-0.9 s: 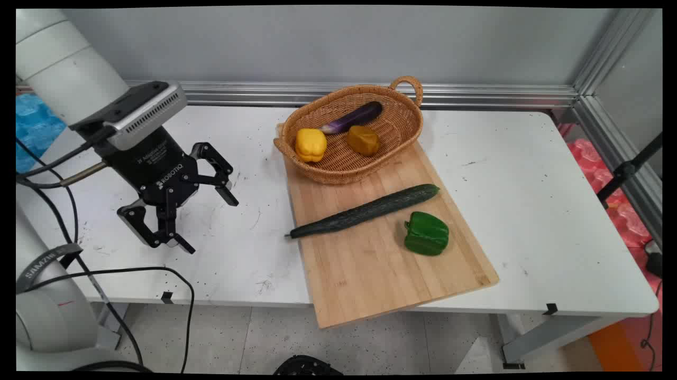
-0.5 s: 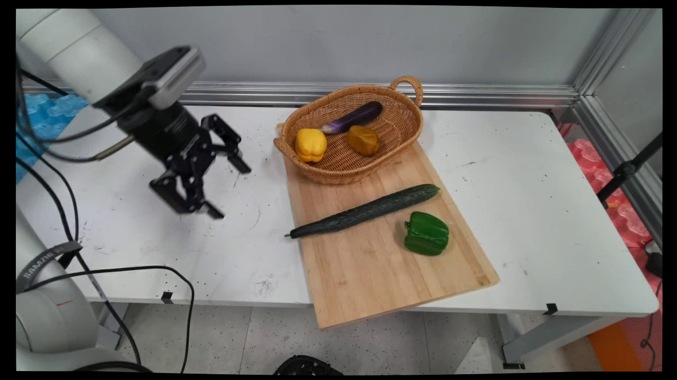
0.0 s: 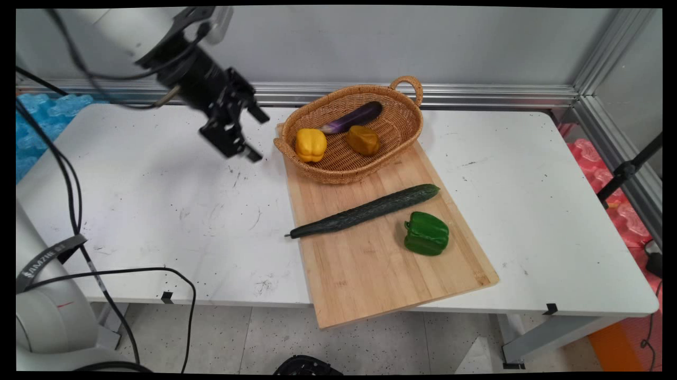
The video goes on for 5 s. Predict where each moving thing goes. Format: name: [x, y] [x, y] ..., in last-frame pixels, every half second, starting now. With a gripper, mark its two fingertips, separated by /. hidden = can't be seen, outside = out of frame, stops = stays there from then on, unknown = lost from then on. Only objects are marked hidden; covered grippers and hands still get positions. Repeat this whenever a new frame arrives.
brown potato: [363, 140] [363, 140] [363, 140] [363, 140] [363, 140] [362, 141] [362, 141] [363, 138] [367, 121] [371, 104] [371, 102]
black two-finger gripper: [258, 159]/[266, 120] [289, 119]/[289, 85] [307, 110]/[308, 78] [321, 116]/[326, 86] [334, 128]/[343, 100] [341, 134]/[349, 109] [348, 139]/[356, 117] [354, 140]/[361, 121] [360, 125]/[365, 106] [365, 109]/[369, 91] [366, 108]/[368, 90]

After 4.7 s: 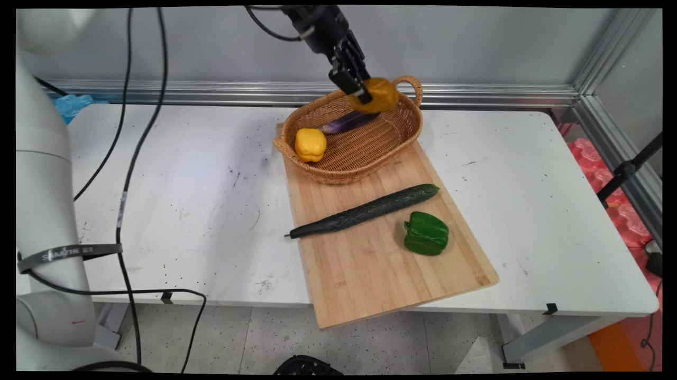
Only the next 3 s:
brown potato: [373, 96] [369, 107] [368, 130] [374, 169] [379, 208] [378, 243] [373, 258]
black two-finger gripper: [367, 101]/[370, 84] [364, 113]/[367, 96] [365, 137]/[367, 119] [372, 178]/[373, 159] [378, 218]/[379, 199] [372, 251]/[374, 232] [368, 266]/[371, 247]

